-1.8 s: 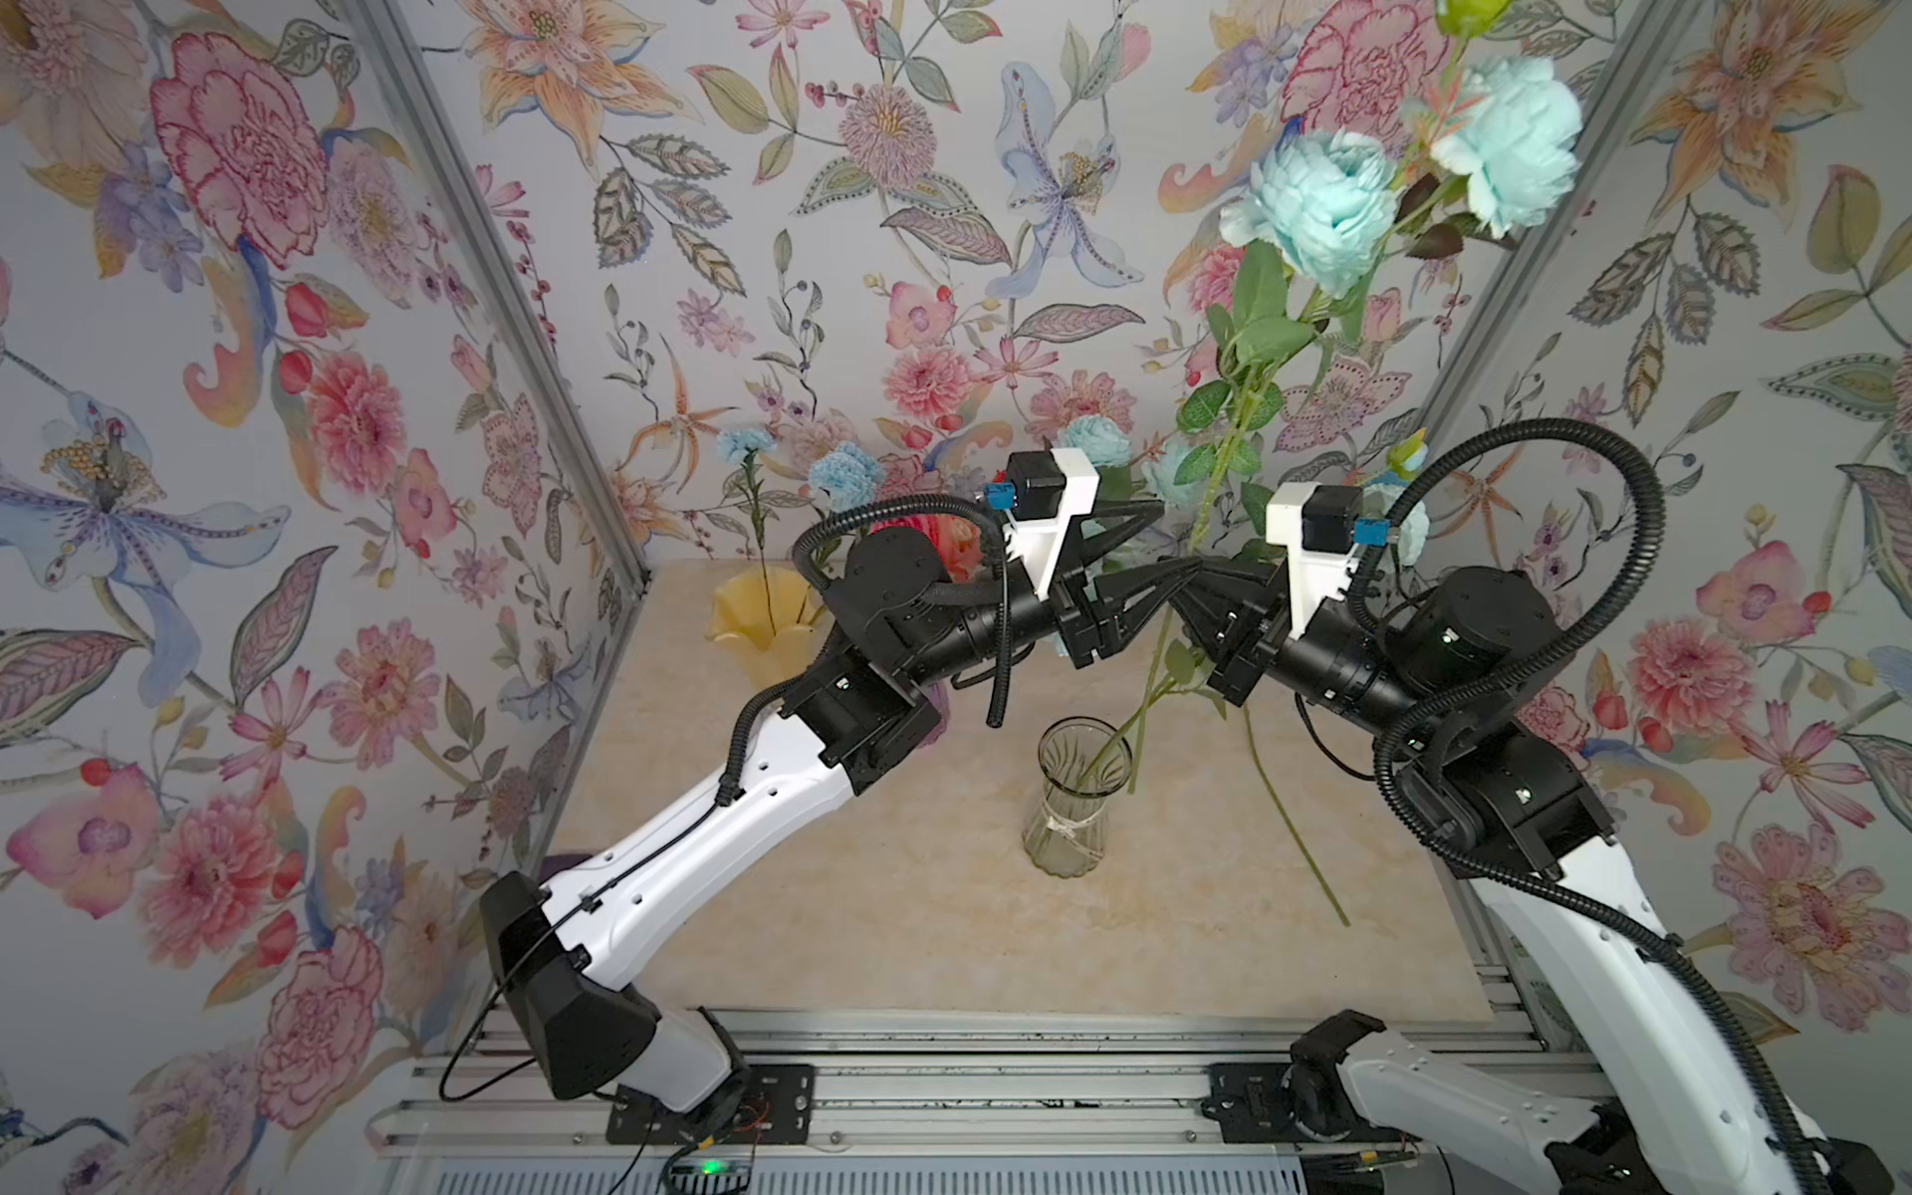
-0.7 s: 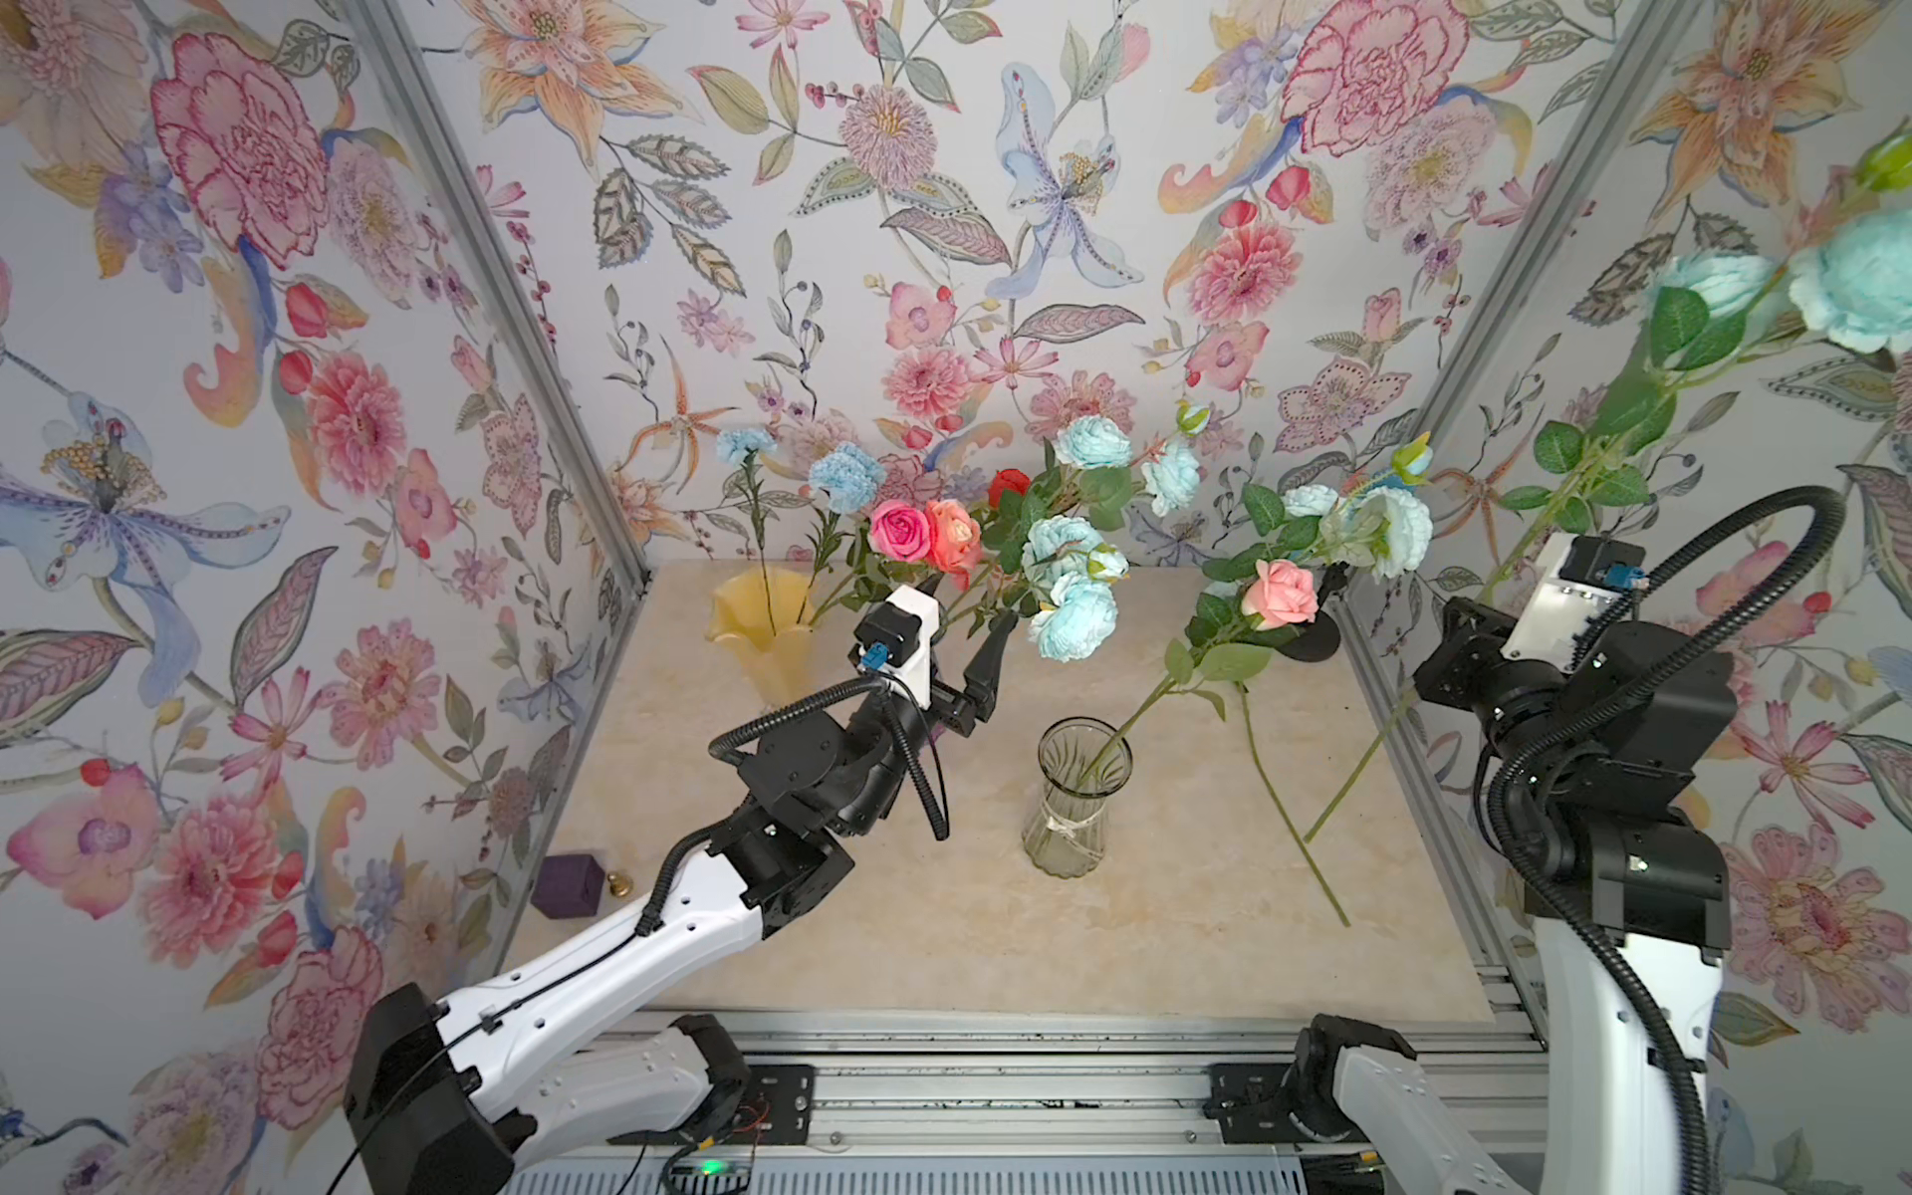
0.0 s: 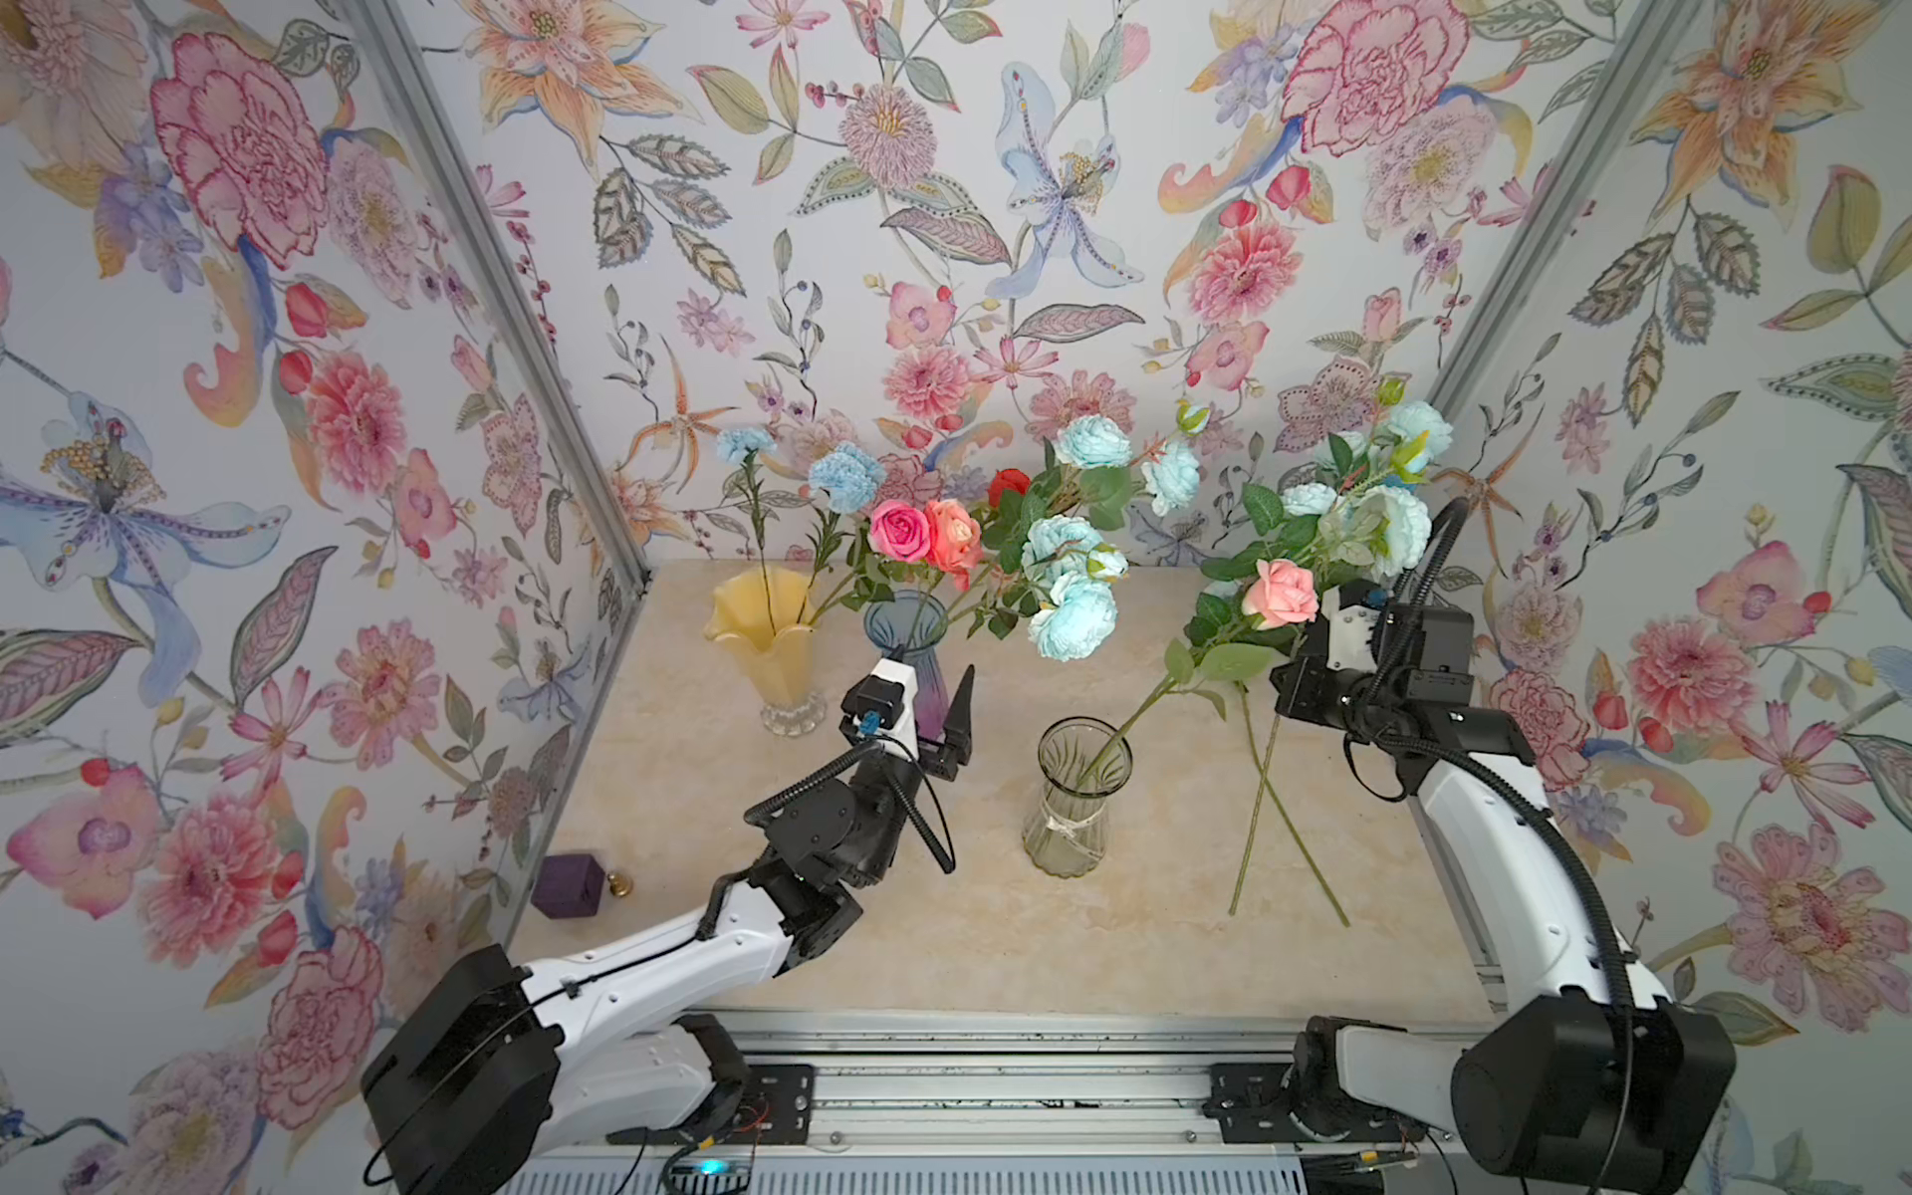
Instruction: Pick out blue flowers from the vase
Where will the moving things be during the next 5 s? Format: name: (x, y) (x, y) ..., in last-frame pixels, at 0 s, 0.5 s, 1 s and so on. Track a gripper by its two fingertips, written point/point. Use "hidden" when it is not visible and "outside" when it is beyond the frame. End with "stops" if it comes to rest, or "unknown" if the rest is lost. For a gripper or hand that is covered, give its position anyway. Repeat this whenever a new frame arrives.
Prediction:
pale blue flower stem: (1332, 597) (1252, 645) (1226, 675) stops
whitish blue flower stem with bud: (1249, 606) (1235, 595) (1248, 609) (1253, 613) (1252, 612) (1252, 612) (1253, 614) (1254, 615) (1233, 597) (1194, 567) (1186, 563)
light pink rose: (1195, 675) (1188, 668) (1195, 679) (1200, 684) (1201, 684) (1201, 684) (1200, 684) (1199, 684) (1176, 675) (1137, 655) (1125, 647)
robot's left gripper: (908, 650)/(973, 670) (902, 653)/(968, 672) (902, 655)/(967, 674) (902, 656)/(967, 675) (903, 658)/(968, 677) (986, 636)/(1043, 678) (1097, 644)/(1136, 692) (1096, 658)/(1137, 707) (1076, 667)/(1120, 714) (1063, 665)/(1106, 711) (1117, 689)/(1143, 724)
robot's right gripper: (1276, 674)/(1278, 675) (1228, 714)/(1231, 715) (1210, 739)/(1213, 739) (1216, 736)/(1228, 735) (1215, 734)/(1228, 734) (1234, 696)/(1255, 707) (1185, 673)/(1199, 678) (1164, 731)/(1177, 724) (1139, 697)/(1153, 689) (1086, 662)/(1104, 654) (1092, 660)/(1108, 655)

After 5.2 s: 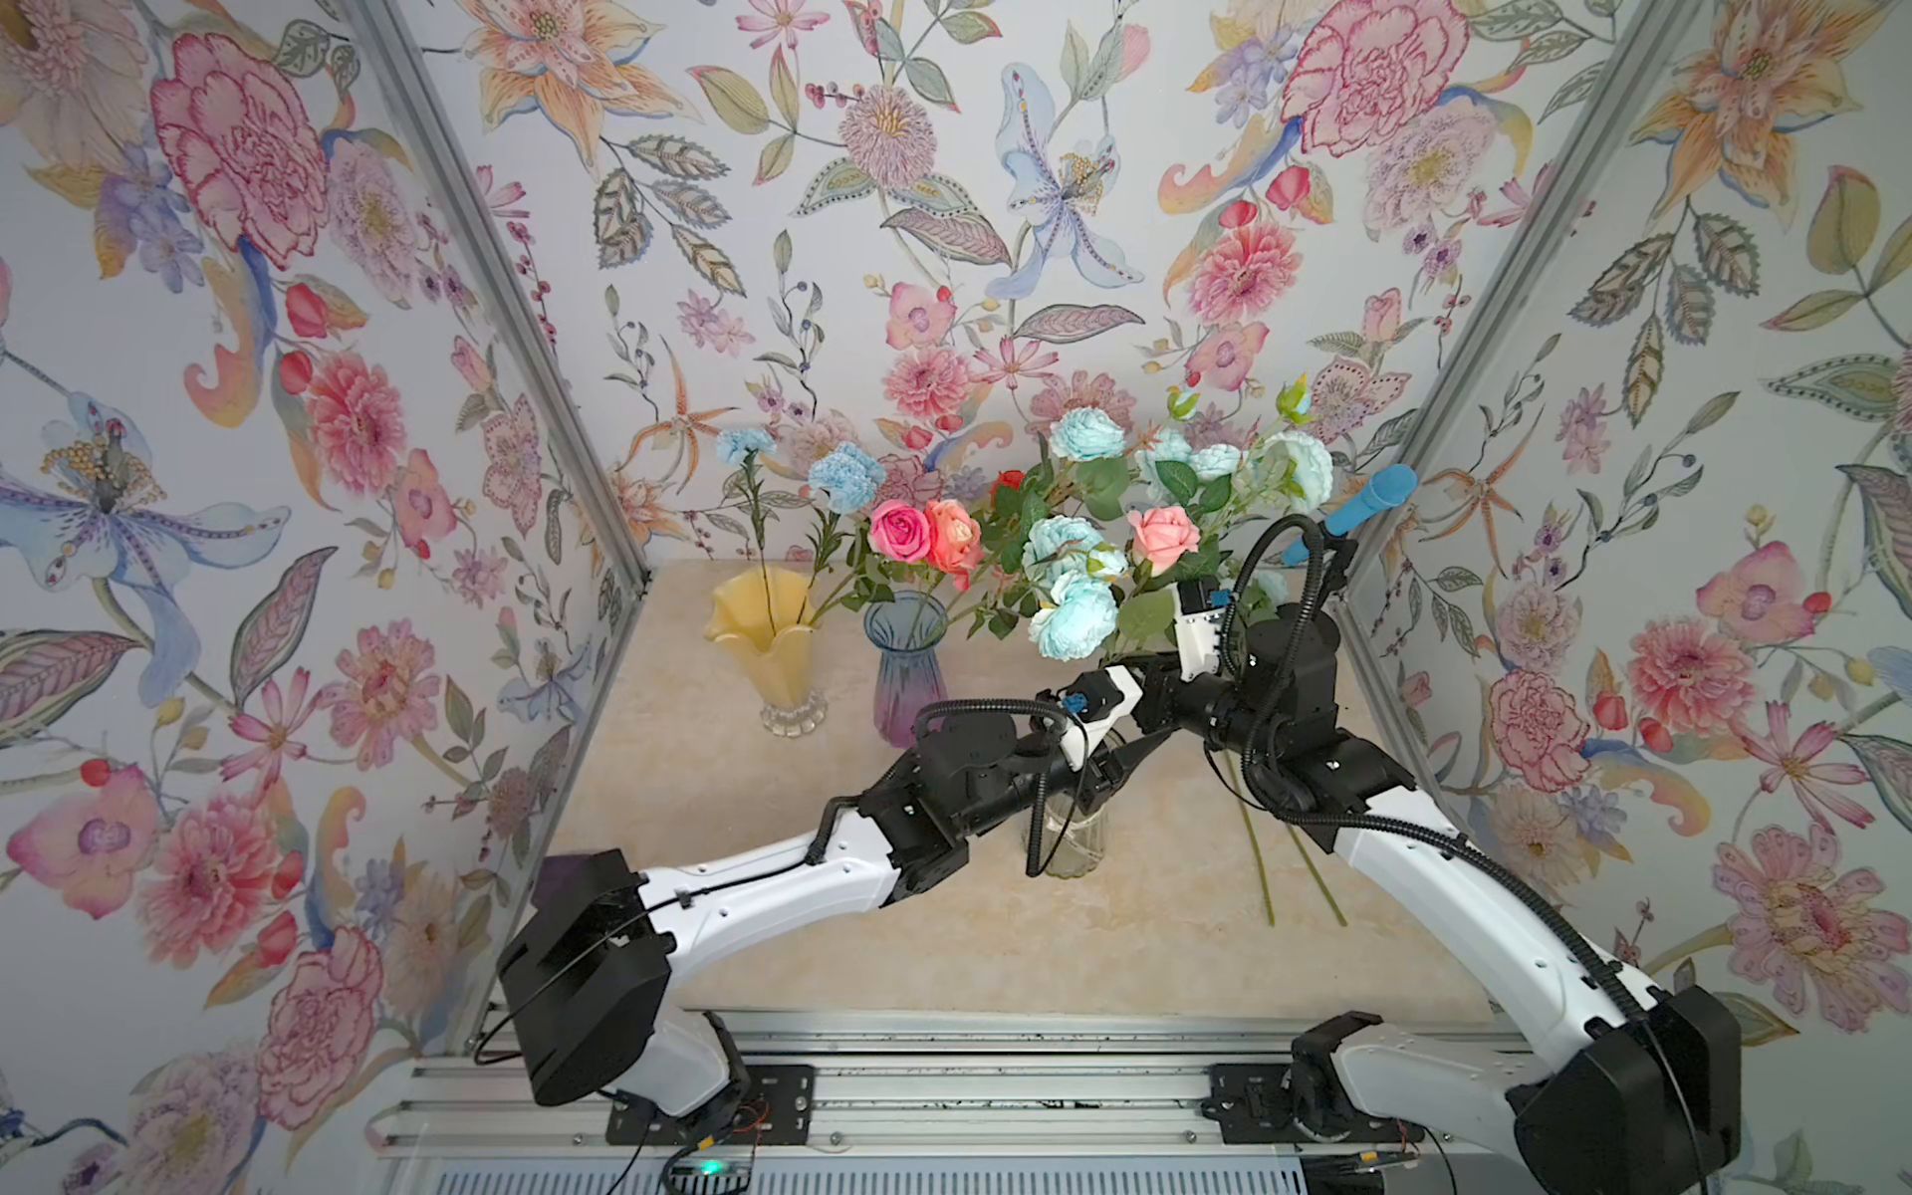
whitish blue flower stem with bud: (1189, 565) (1210, 562) (1225, 565) (1238, 566) (1252, 561) (1269, 529) (1283, 474) (1292, 440) (1349, 400) (1490, 416) (1379, 555)
robot's left gripper: (1144, 693)/(1171, 732) (1136, 692)/(1173, 738) (1126, 689)/(1165, 734) (1129, 691)/(1156, 721) (1137, 715)/(1140, 718) (1148, 700)/(1151, 704) (1174, 670)/(1177, 674) (1174, 661)/(1177, 665) (1129, 645)/(1172, 705) (1023, 661)/(1079, 709) (960, 676)/(1021, 711)
robot's right gripper: (1100, 664)/(1111, 661) (1136, 664)/(1139, 664) (1142, 669)/(1145, 668) (1150, 667)/(1153, 666) (1143, 675)/(1155, 668) (1154, 681)/(1172, 668) (1153, 639)/(1163, 627) (1152, 620)/(1153, 618) (1184, 573)/(1187, 571) (1326, 565)/(1330, 565) (1306, 656)/(1309, 657)

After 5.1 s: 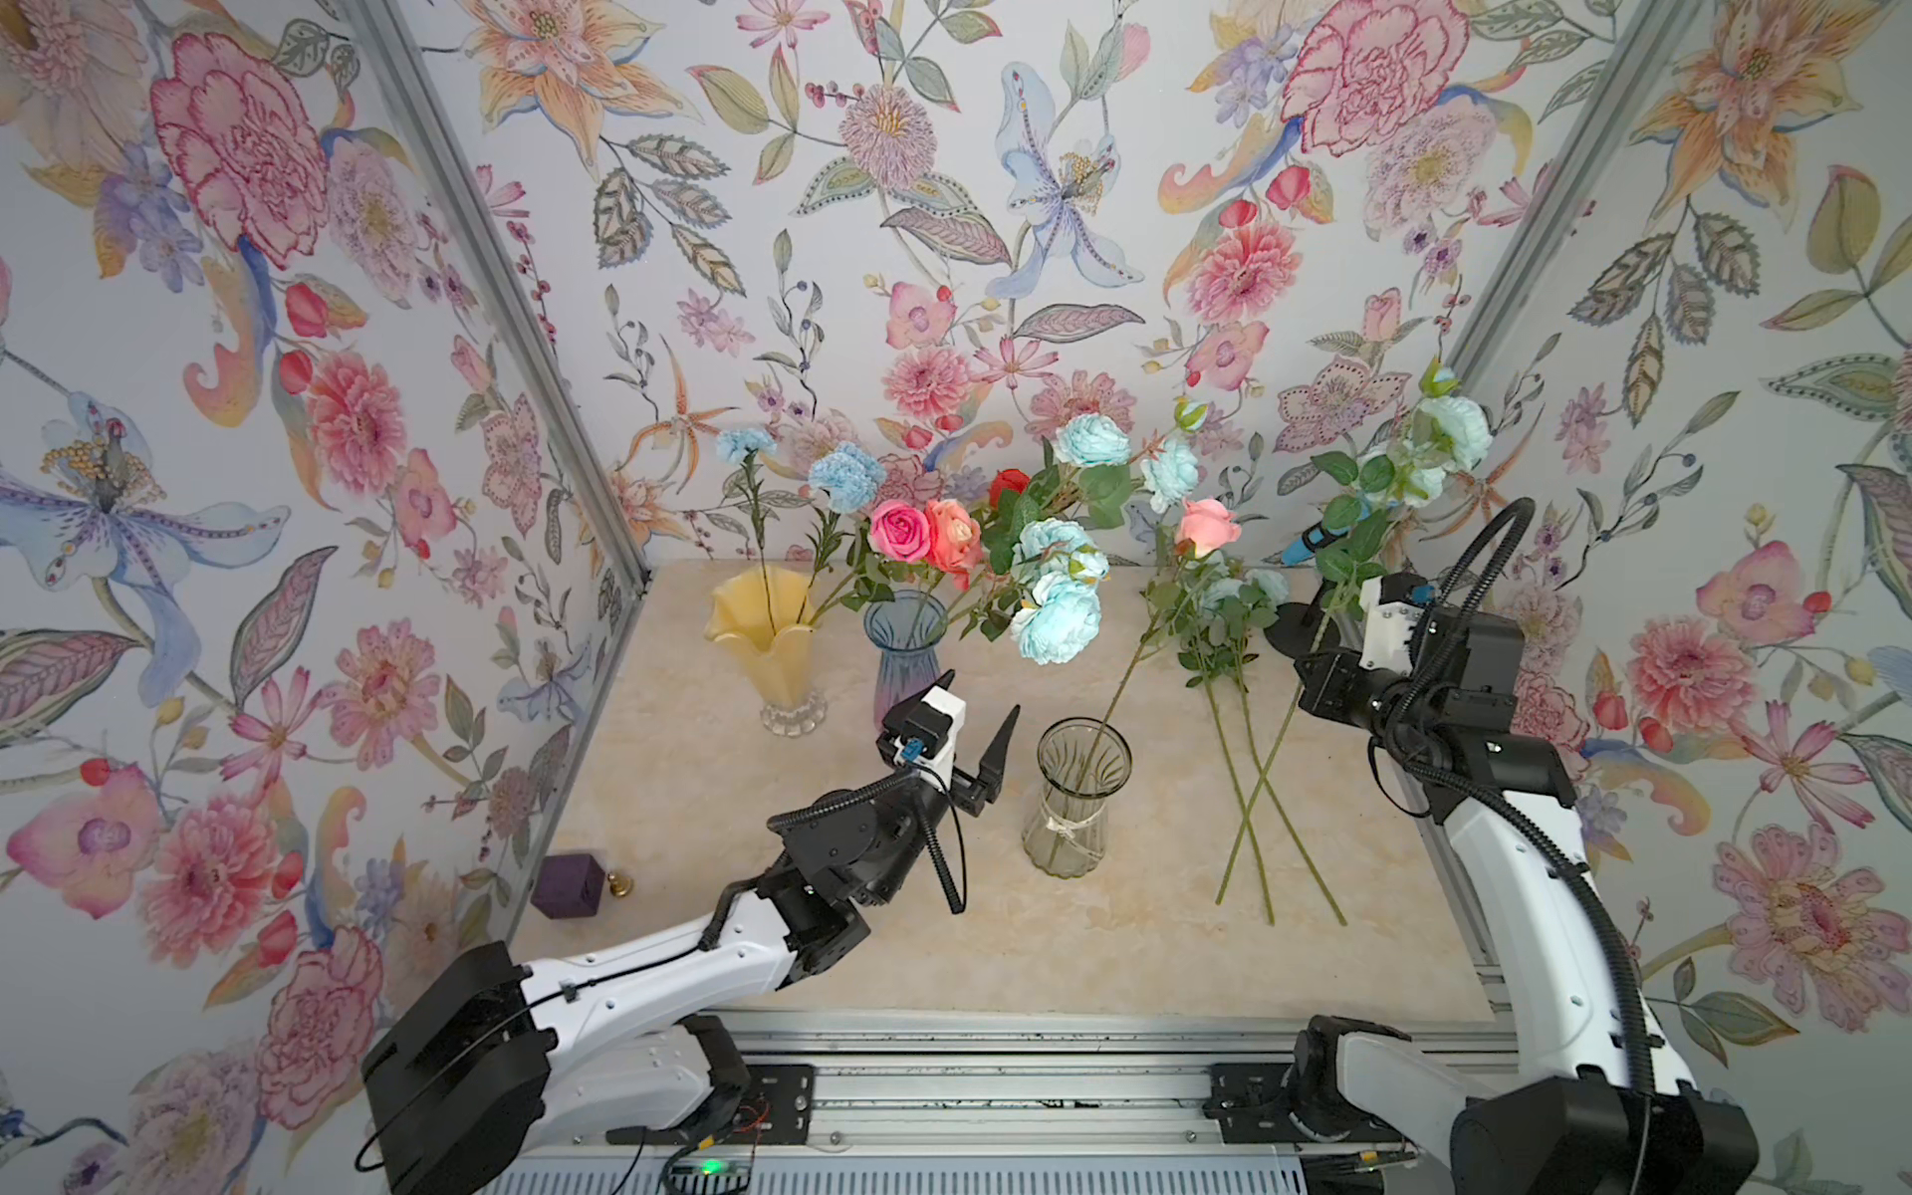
whitish blue flower stem with bud: (1359, 577) (1249, 663) (1189, 651) (1186, 674) stops
clear glass vase: (1075, 795) (1075, 795) (1075, 795) (1075, 795) (1075, 795) (1075, 795) (1075, 795) (1075, 795) (1106, 770) (1150, 712) (1140, 643)
light pink rose: (1147, 636) (1147, 636) (1147, 636) (1147, 636) (1147, 636) (1147, 636) (1147, 636) (1133, 631) (1187, 620) (1249, 581) (1234, 522)
robot's right gripper: (1298, 661)/(1301, 662) (1223, 703)/(1226, 704) (1165, 685)/(1168, 685) (1170, 721)/(1172, 721) (1181, 722)/(1189, 723) (1189, 702)/(1215, 705) (1134, 722)/(1160, 721) (1093, 735)/(1111, 733) (1139, 723)/(1148, 724) (1197, 663)/(1204, 665) (1175, 589)/(1181, 591)

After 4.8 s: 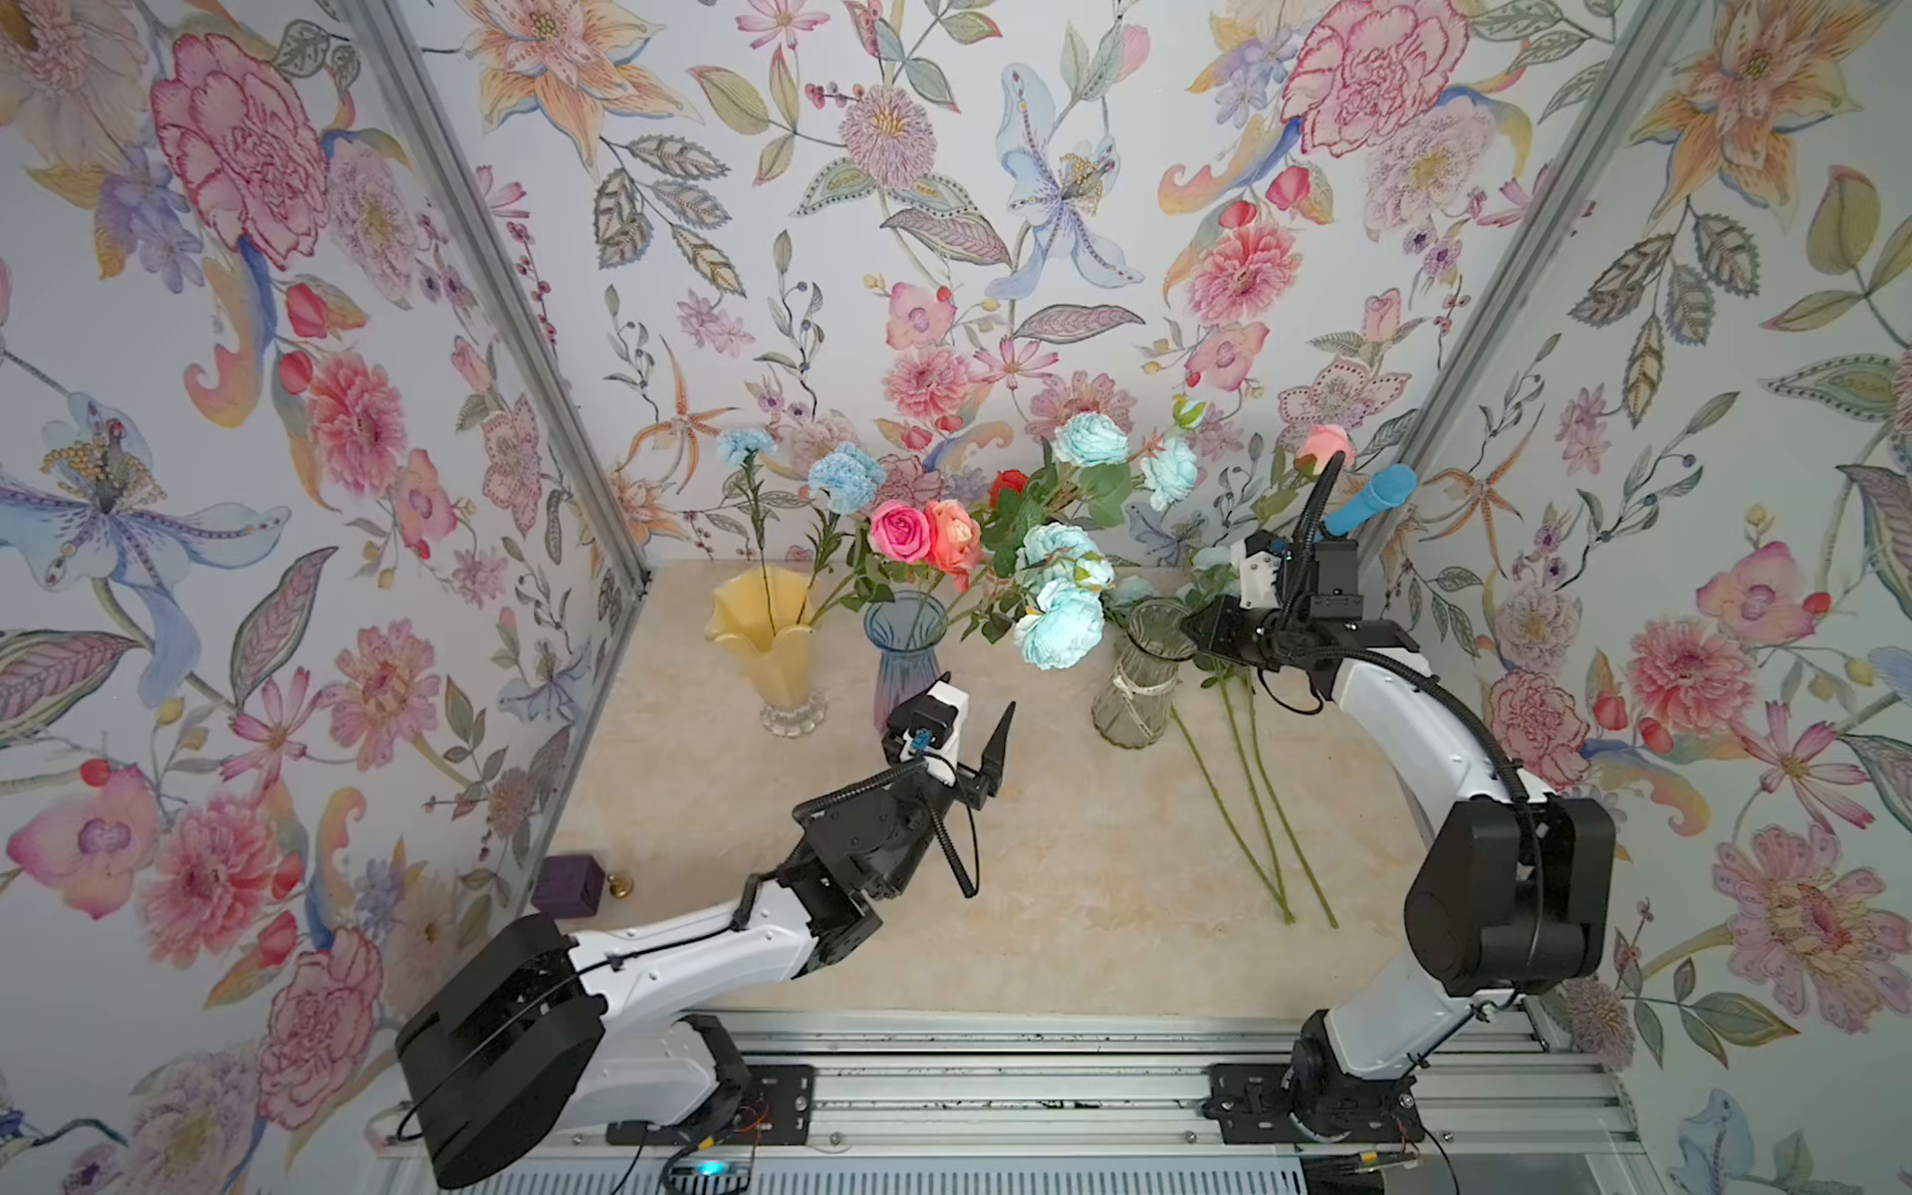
clear glass vase: (1144, 672) (1135, 609) stops
light pink rose: (1240, 547) (1228, 493) stops
turquoise peony stem with white bud: (1025, 603) (1025, 603) (1025, 603) (1025, 603) (1025, 603) (1025, 603) (1025, 603) (1025, 604) (1032, 608) (1053, 630) (1067, 655)
pink and orange roses: (902, 550) (902, 550) (902, 550) (902, 550) (902, 550) (901, 548) (892, 523) (921, 522) stops
robot's left gripper: (951, 676)/(1011, 704) (949, 674)/(1009, 702) (938, 677)/(999, 704) (832, 690)/(898, 698) (803, 632)/(857, 629) (850, 604)/(896, 602) (837, 598)/(876, 595) (862, 615)/(896, 613) (880, 610)/(900, 609) (905, 607)/(914, 607) (902, 601)/(909, 601)
robot's right gripper: (1184, 625)/(1190, 627) (1168, 564)/(1175, 566) (1154, 553)/(1187, 564) (1195, 595)/(1236, 602) (1070, 725)/(1111, 712) (1126, 689)/(1169, 683) (1124, 689)/(1166, 684) (1126, 689)/(1167, 684) (1125, 690)/(1166, 685) (1117, 689)/(1157, 684) (994, 624)/(1023, 625)

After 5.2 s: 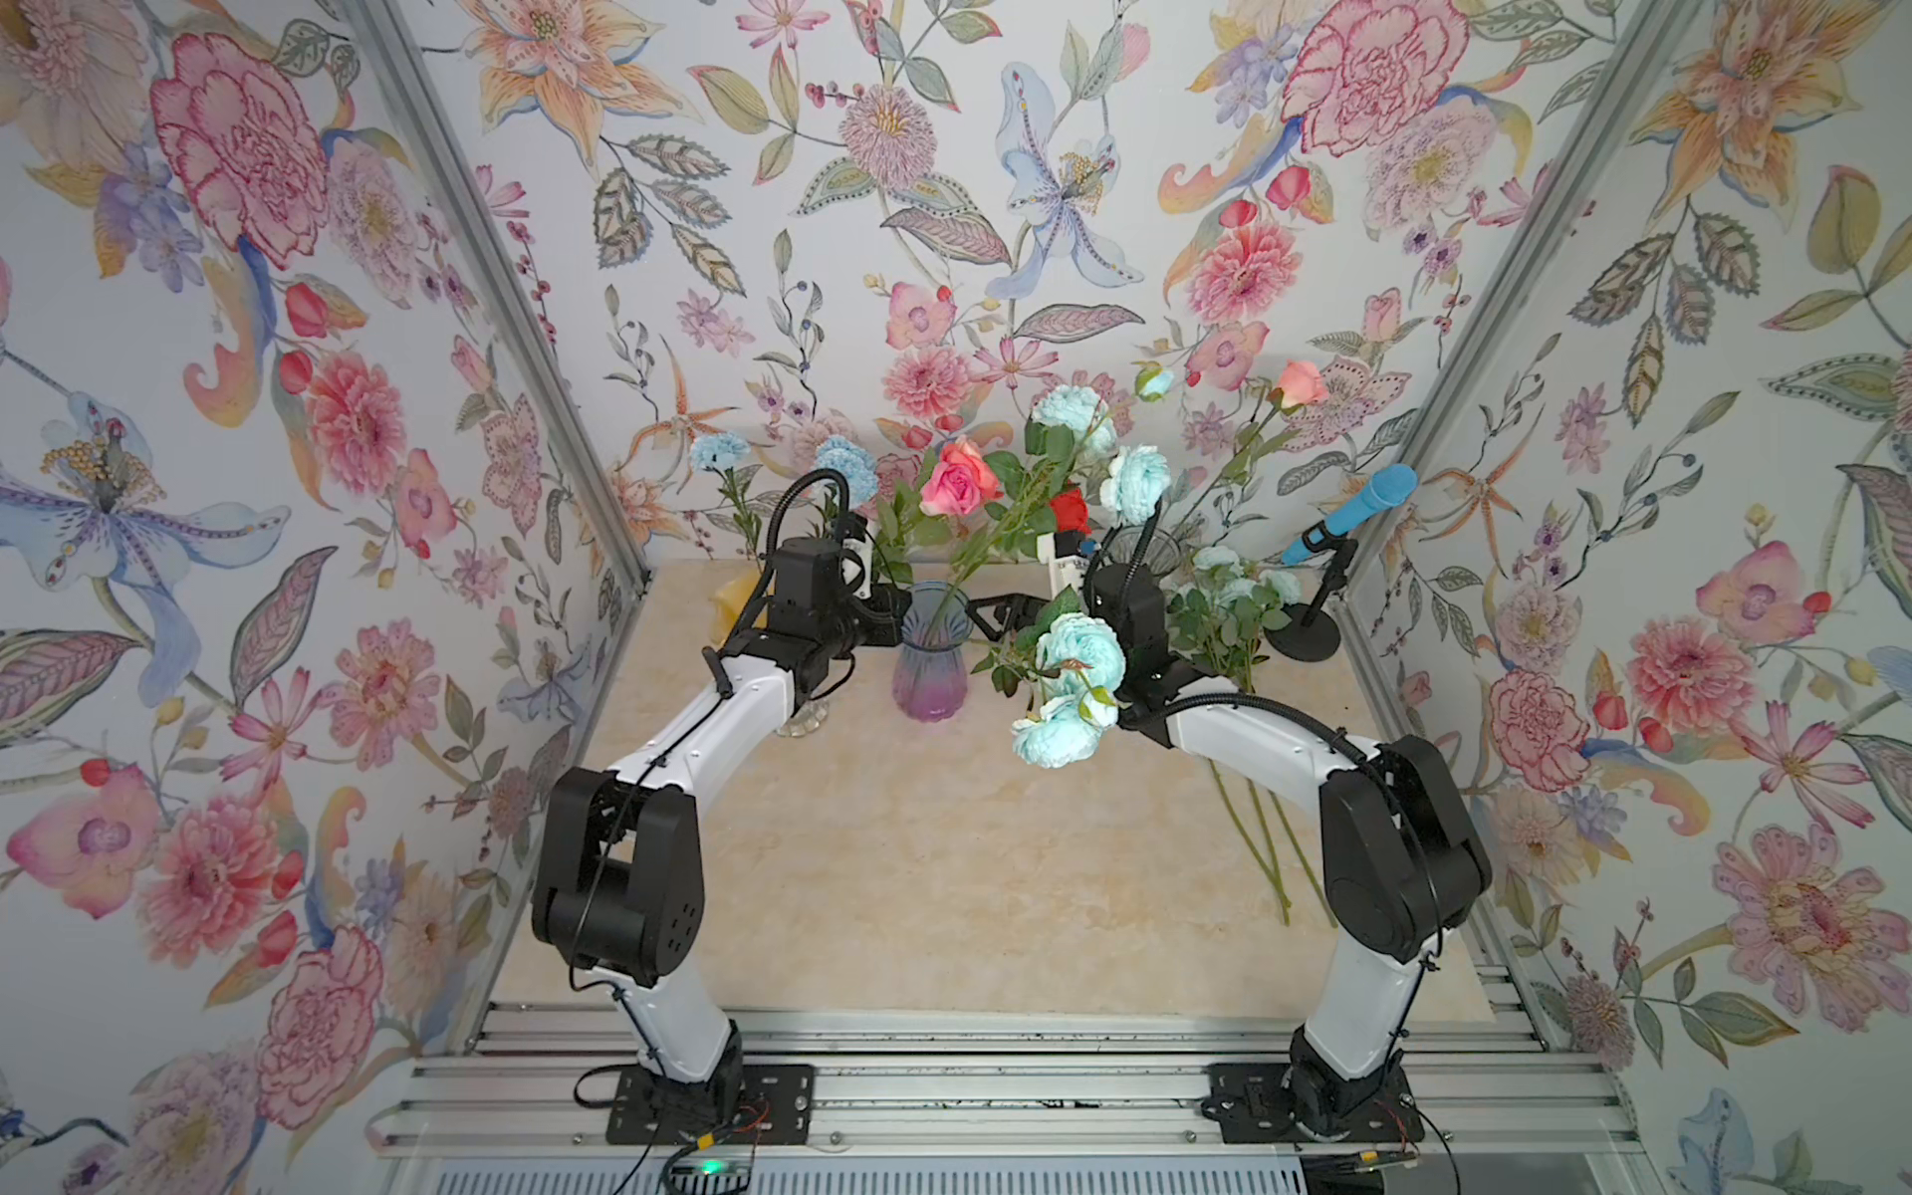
blue and purple vase: (932, 651) (935, 648) (926, 633) (983, 621) (1023, 676) (1065, 734) (1092, 772) stops
turquoise peony stem with white bud: (1040, 675) (1010, 693) (1028, 711) (1141, 708) (1223, 714) (1310, 721) (1374, 726) (1374, 724) (1373, 713) (1370, 698) (1365, 690)
light blue peony stem with green bud: (1061, 499) (1013, 460) (1058, 463) (1126, 463) (1117, 489) (1107, 517) (1099, 538) (1106, 531) stops
red rose: (1019, 565) (995, 535) (998, 532) (1052, 523) (1062, 557) (1073, 594) (1089, 619) (1095, 612) stops
pink and orange roses: (926, 511) (926, 505) (947, 538) (932, 562) (929, 595) (926, 631) (921, 652) (912, 599) (895, 587) (879, 601) (881, 603)
blue carnations: (789, 511) (789, 511) (789, 511) (786, 514) (813, 518) (842, 523) stops
robot's left gripper: (904, 599)/(911, 599) (909, 597)/(916, 597) (897, 611)/(931, 611) (890, 622)/(931, 624) (882, 628)/(930, 633) (893, 646)/(947, 656) (878, 648)/(941, 659) (838, 654)/(910, 658) (814, 682)/(889, 687) (790, 684)/(869, 692) (834, 702)/(902, 723)
robot's right gripper: (967, 607)/(993, 611) (942, 589)/(962, 593) (958, 612)/(965, 613) (1018, 606)/(1022, 607) (1062, 643)/(1067, 644) (1121, 703)/(1126, 702) (1118, 735)/(1123, 734) (1122, 726)/(1127, 725) (1122, 724)/(1130, 722) (1114, 702)/(1147, 697) (1154, 597)/(1202, 591)

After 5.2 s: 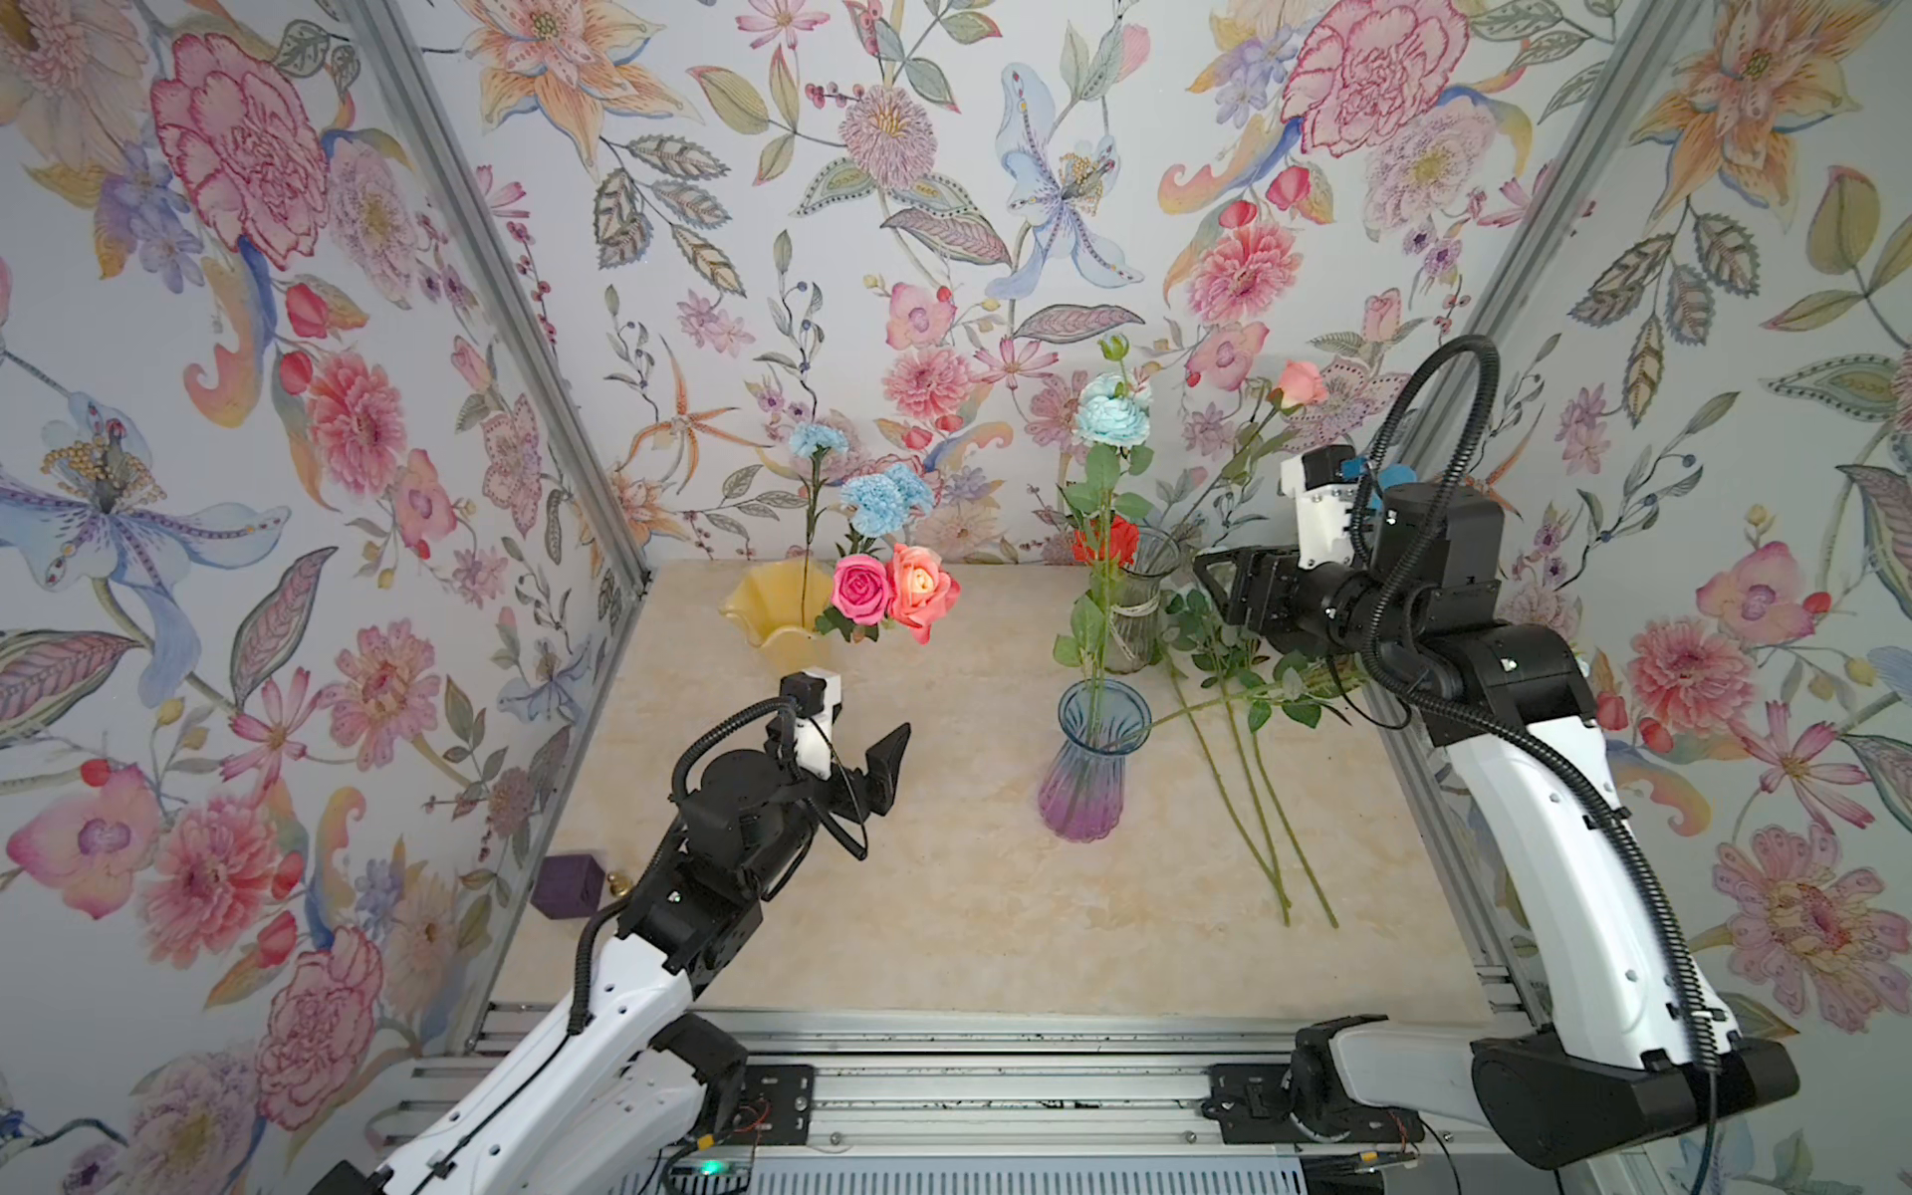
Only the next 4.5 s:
turquoise peony stem with white bud: (1362, 687) (1368, 712) (1371, 721) (1368, 698) (1363, 678) (1359, 669) (1359, 670) (1359, 667) (1352, 610) (1314, 493)
robot's left gripper: (845, 705)/(909, 728) (921, 697)/(982, 732) (1021, 687)/(1076, 732) (1092, 652)/(1147, 704) (1167, 653)/(1209, 706) (1191, 670)/(1215, 705) (1210, 673)/(1230, 704) (1218, 690)/(1222, 695) (1224, 669)/(1227, 673) (1202, 561)/(1206, 565)
robot's right gripper: (1196, 563)/(1249, 559) (1273, 595)/(1323, 600) (1312, 627)/(1350, 638) (1248, 566)/(1279, 567) (1207, 557)/(1236, 556) (1183, 551)/(1210, 548) (1175, 544)/(1202, 539) (1172, 539)/(1199, 533) (1203, 502)/(1244, 488) (1261, 531)/(1300, 493)

